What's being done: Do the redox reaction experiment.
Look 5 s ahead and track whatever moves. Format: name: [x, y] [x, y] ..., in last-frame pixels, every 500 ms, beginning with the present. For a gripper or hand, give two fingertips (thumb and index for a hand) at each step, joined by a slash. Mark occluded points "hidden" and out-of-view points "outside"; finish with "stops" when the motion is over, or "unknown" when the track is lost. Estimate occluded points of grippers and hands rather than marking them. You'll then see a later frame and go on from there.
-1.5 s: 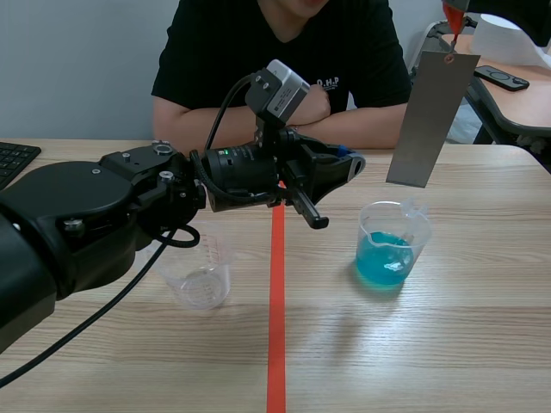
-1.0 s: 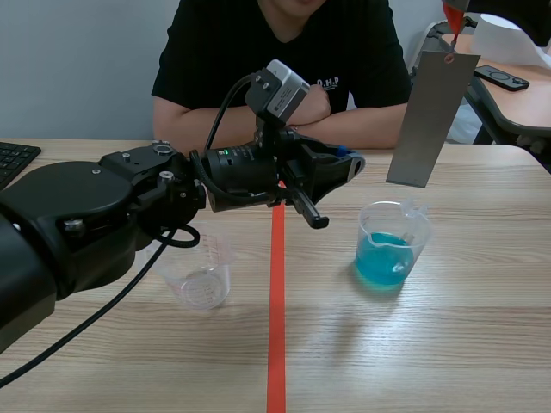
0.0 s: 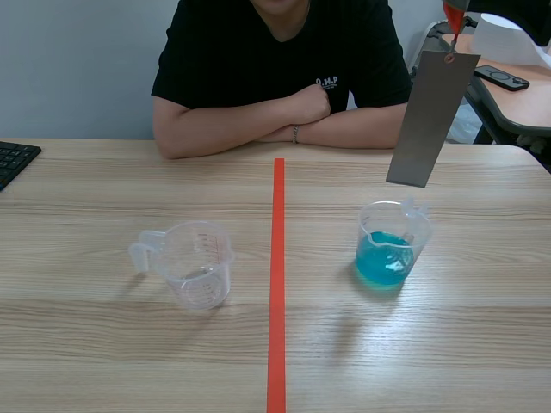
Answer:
metal plate with red clip: [433, 114] [430, 119] [427, 125] [416, 159] [404, 200] [398, 222] [395, 230] [395, 230] [395, 230] [398, 220] [411, 186]
robot's right gripper: outside outside outside [433, 53]/[434, 53] [406, 106]/[407, 106] [384, 155]/[385, 154] [382, 160]/[383, 159] [382, 160]/[383, 159] [382, 160]/[383, 159] [383, 157]/[384, 156] [396, 101]/[398, 100]

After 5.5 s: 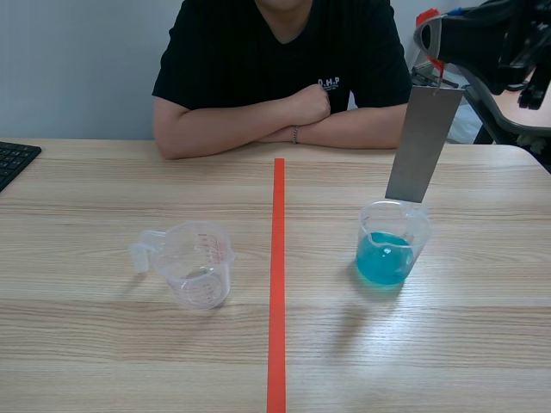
metal plate with red clip: [424, 138] [434, 115] [433, 118] stops
robot's left gripper: outside outside outside outside [39, 210]/[39, 210] [180, 192]/[180, 192] [258, 196]/[258, 196] [311, 187]/[311, 187] [349, 174]/[349, 174] [366, 156]/[366, 156] [364, 158]/[364, 158]
robot's right gripper: [425, 29]/[426, 28] outside outside stops

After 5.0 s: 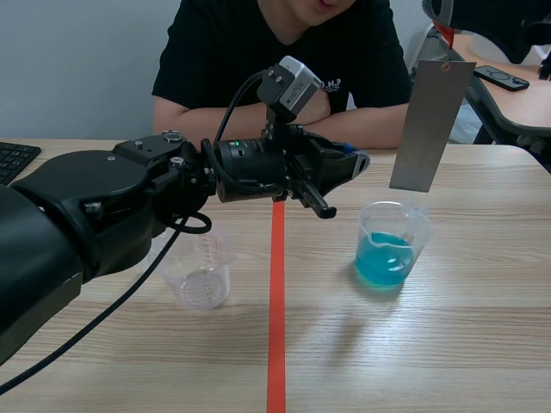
metal plate with red clip: [433, 121] [433, 121] [433, 121] [433, 121] [433, 121] [433, 120] [433, 120] [433, 120] [431, 113] [392, 108] [309, 108]
robot's left gripper: [364, 158]/[364, 158] [363, 164]/[363, 164] [363, 164]/[363, 164] [363, 164]/[363, 164] [329, 155]/[329, 155] [211, 147]/[211, 147] [40, 197]/[40, 197] outside outside outside outside

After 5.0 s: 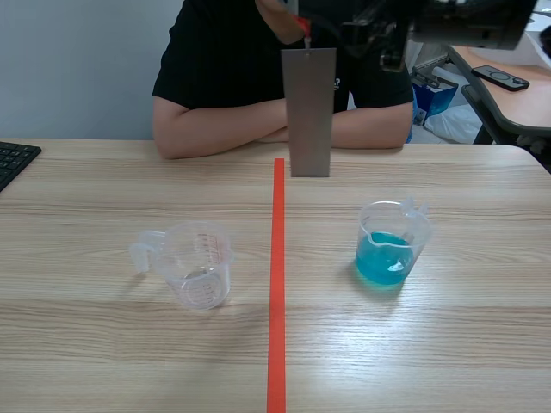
metal plate with red clip: [309, 108] [188, 135] [151, 155] [160, 171] [168, 194] [185, 218] [188, 230] [188, 241] [170, 267] [168, 272] [167, 272]
hand on the left: [320, 87]/[325, 97] [320, 87]/[325, 97] [320, 87]/[325, 97] outside outside [287, 9]/[275, 0] [266, 6]/[253, 0] [241, 2]/[226, 0] [255, 6]/[243, 0] [297, 42]/[296, 39] [325, 89]/[332, 96]
hand on the right: [261, 133]/[253, 140] [261, 133]/[253, 140] [261, 133]/[253, 140] [261, 133]/[253, 140] outside [253, 125]/[243, 136] [253, 125]/[243, 136] [253, 125]/[243, 136] [253, 125]/[243, 136] [255, 128]/[246, 137] [260, 133]/[253, 140]
robot's right gripper: outside [116, 8]/[119, 7] [59, 26]/[61, 25] [89, 59]/[91, 58] [96, 109]/[98, 108] [139, 141]/[140, 140] [152, 159]/[153, 158] [142, 179]/[158, 159] [78, 214]/[136, 148] [131, 180]/[187, 121] [251, 215]/[295, 150]

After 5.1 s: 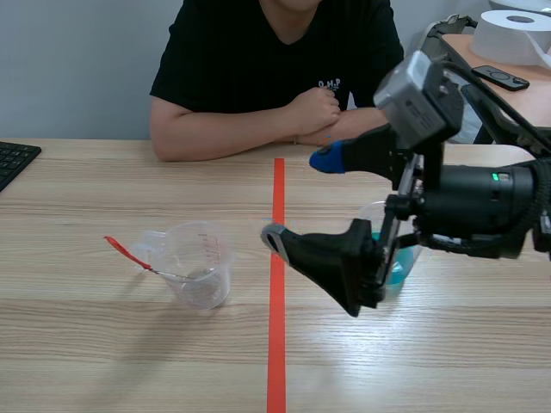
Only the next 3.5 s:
hand on the left: [325, 89]/[333, 96] [326, 89]/[334, 96] [326, 89]/[334, 96] [326, 89]/[334, 96] [326, 89]/[334, 96] [322, 92]/[330, 99] [174, 129]/[169, 136] [29, 163]/[9, 170]
hand on the right: [261, 133]/[253, 140] [261, 133]/[253, 140] [261, 133]/[253, 140] [261, 133]/[253, 140] [261, 133]/[253, 140] [260, 133]/[252, 140] [255, 129]/[246, 138] [251, 125]/[241, 137]
robot's right gripper: [274, 229]/[315, 164] [332, 271]/[373, 197] [365, 286]/[408, 213] [390, 251]/[436, 181] [392, 241]/[440, 174] stops

